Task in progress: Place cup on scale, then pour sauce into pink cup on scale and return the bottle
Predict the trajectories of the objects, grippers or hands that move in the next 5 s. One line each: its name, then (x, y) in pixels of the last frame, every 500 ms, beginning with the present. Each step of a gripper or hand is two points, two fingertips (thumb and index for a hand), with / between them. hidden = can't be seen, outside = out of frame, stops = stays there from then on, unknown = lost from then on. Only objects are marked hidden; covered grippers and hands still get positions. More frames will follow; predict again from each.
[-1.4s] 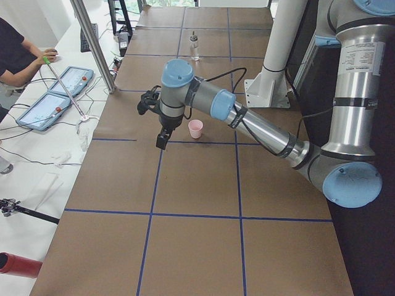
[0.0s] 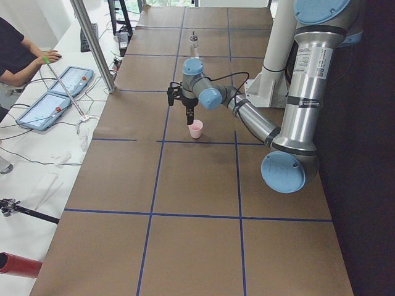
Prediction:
pink cup: (196, 129) (196, 129) (196, 129) (196, 127) (197, 119) (198, 110) (198, 101) (195, 88) (193, 75) (194, 78) (194, 79)
hand on the right: (54, 59)/(61, 56) (54, 59)/(61, 56) (47, 60)/(53, 57) (42, 60)/(46, 59) stops
robot's left gripper: (189, 125)/(188, 111) (194, 131)/(191, 118) (197, 139)/(194, 126) (201, 139)/(199, 126) (202, 138)/(200, 128) (202, 130)/(202, 129) (202, 103)/(202, 103) (198, 81)/(198, 81) (197, 78)/(197, 78) (198, 81)/(197, 81) (198, 83)/(198, 83)

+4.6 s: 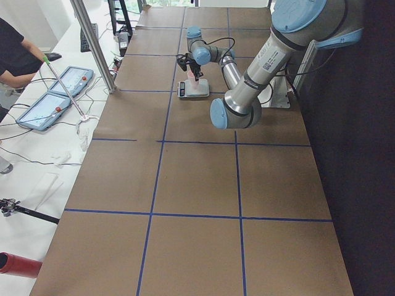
robot's left gripper: (198, 81)/(197, 81) (198, 83)/(198, 83) (200, 84)/(197, 80) (204, 80)/(198, 70) (203, 78)/(199, 67) (200, 84)/(197, 72) (189, 94)/(189, 82) (176, 119)/(183, 106) (164, 156)/(176, 143) (152, 179)/(165, 163) (152, 190)/(165, 174)
robot's right gripper: (193, 4)/(192, 1) (193, 4)/(192, 1) (193, 4)/(192, 0) (193, 3)/outside (199, 2)/outside (207, 11)/(209, 8) (210, 26)/(212, 21) (210, 34)/(210, 29) (206, 39)/(205, 33) (205, 41)/(204, 35) (203, 47)/(201, 40)

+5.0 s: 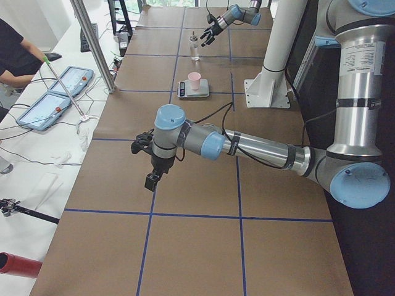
clear glass sauce bottle: (194, 47) (194, 47) (194, 47) (194, 47) (194, 47) (193, 46) (188, 44) stops
robot's right gripper: (203, 47)/(201, 40) (202, 49)/(201, 42) (198, 52)/(197, 44) (196, 52)/(195, 43) (195, 51)/(194, 44) (192, 50)/(191, 45) (187, 48)/(186, 42) (184, 47)/(183, 40) stops

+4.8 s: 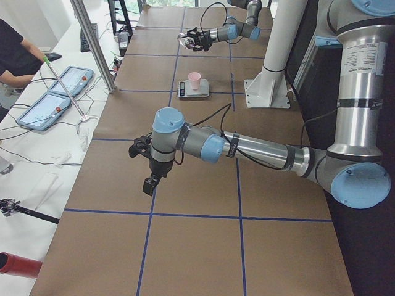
clear glass sauce bottle: (186, 41) (187, 44) (187, 47) (187, 48) (187, 50) (187, 49) (186, 49) (186, 50) (186, 52) (186, 53) (186, 55)
robot's right gripper: (186, 48)/(183, 38) (187, 49)/(184, 40) (187, 53)/(185, 45) (188, 54)/(185, 46) (186, 55)/(184, 48) (185, 54)/(184, 47) (185, 52)/(184, 46) (185, 53)/(184, 47) (185, 55)/(183, 48) (186, 59)/(184, 50) (187, 62)/(185, 52)

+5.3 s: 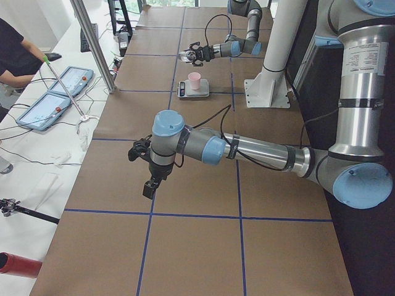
clear glass sauce bottle: (186, 56) (186, 53) (186, 49) (186, 47) (185, 45) (187, 43) (189, 42) (190, 43) stops
robot's left gripper: (150, 197)/(163, 180) (150, 196)/(163, 179) (149, 194)/(162, 177) (148, 190)/(161, 173) (148, 187)/(161, 171) (147, 186)/(161, 169) (147, 185)/(161, 168) stops
robot's right gripper: (187, 62)/(185, 52) (186, 61)/(185, 51) (186, 54)/(185, 47) (185, 51)/(185, 46) (183, 47)/(185, 43) (185, 46)/(187, 41) (188, 45)/(190, 40) (189, 47)/(191, 42) stops

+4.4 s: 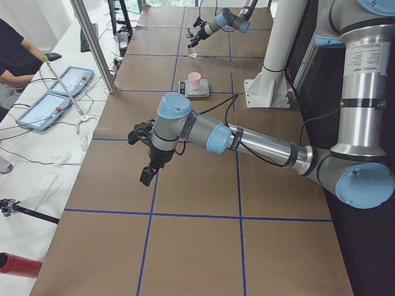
robot's left gripper: (147, 184)/(160, 168) (147, 183)/(161, 167) (147, 180)/(160, 164) (146, 179)/(160, 164) (146, 179)/(160, 163) (145, 178)/(159, 163) (145, 178)/(159, 163) (147, 179)/(161, 163) (147, 178)/(161, 162) (149, 180)/(163, 163) (156, 187)/(168, 169)
robot's right gripper: (189, 48)/(192, 43) (190, 48)/(192, 43) (190, 48)/(192, 43) (190, 49)/(193, 42) (194, 51)/(197, 44) (203, 50)/(206, 42) (210, 44)/(213, 37) (211, 31)/(213, 24) (199, 11)/(200, 5) outside (196, 1)/outside

